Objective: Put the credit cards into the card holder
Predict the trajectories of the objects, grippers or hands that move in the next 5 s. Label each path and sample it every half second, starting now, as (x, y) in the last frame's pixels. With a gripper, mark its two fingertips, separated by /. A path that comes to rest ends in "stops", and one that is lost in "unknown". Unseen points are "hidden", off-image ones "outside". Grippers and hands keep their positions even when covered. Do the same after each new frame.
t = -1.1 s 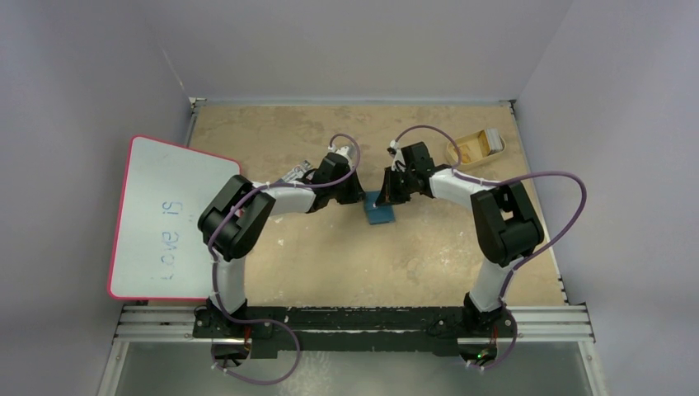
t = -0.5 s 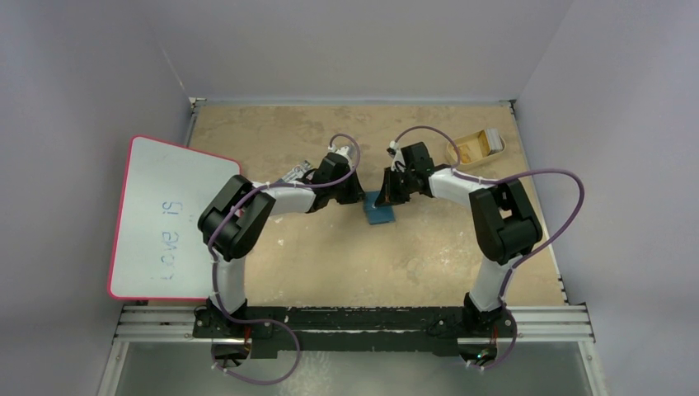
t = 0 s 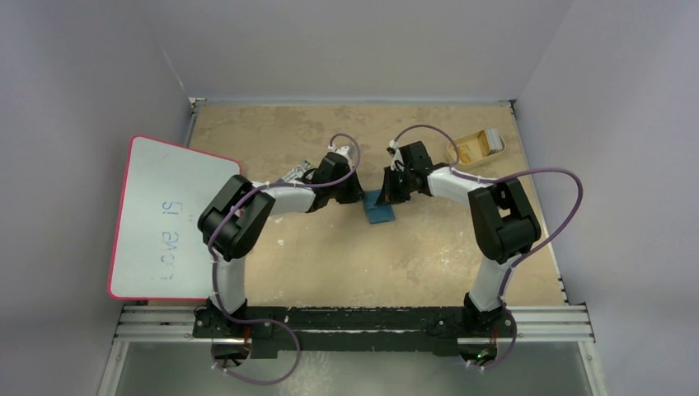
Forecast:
robot's left gripper: (365, 197)/(366, 197) (362, 197)/(365, 197) (365, 190)/(366, 190) (371, 200)/(373, 199) (370, 201)/(372, 201) (370, 200)/(372, 200) (370, 201)/(371, 201) (369, 204)/(370, 204) (369, 203)/(370, 203) (330, 159)/(348, 159) (301, 169)/(324, 167)
robot's right gripper: (379, 203)/(379, 203) (376, 202)/(376, 202) (376, 201)/(376, 201) (376, 201)/(376, 201) (376, 202)/(376, 202) (375, 202)/(375, 202) (375, 202)/(375, 202) (374, 201)/(374, 201) (373, 201)/(373, 201) (382, 174)/(394, 173) (399, 181)/(427, 178)

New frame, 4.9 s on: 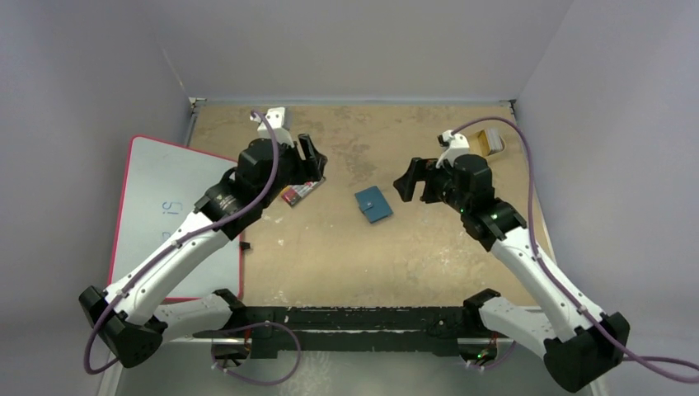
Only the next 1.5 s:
robot's left gripper: (302, 159)/(325, 158) (301, 193)/(325, 192) (289, 182)/(316, 180) (284, 168)/(313, 167)

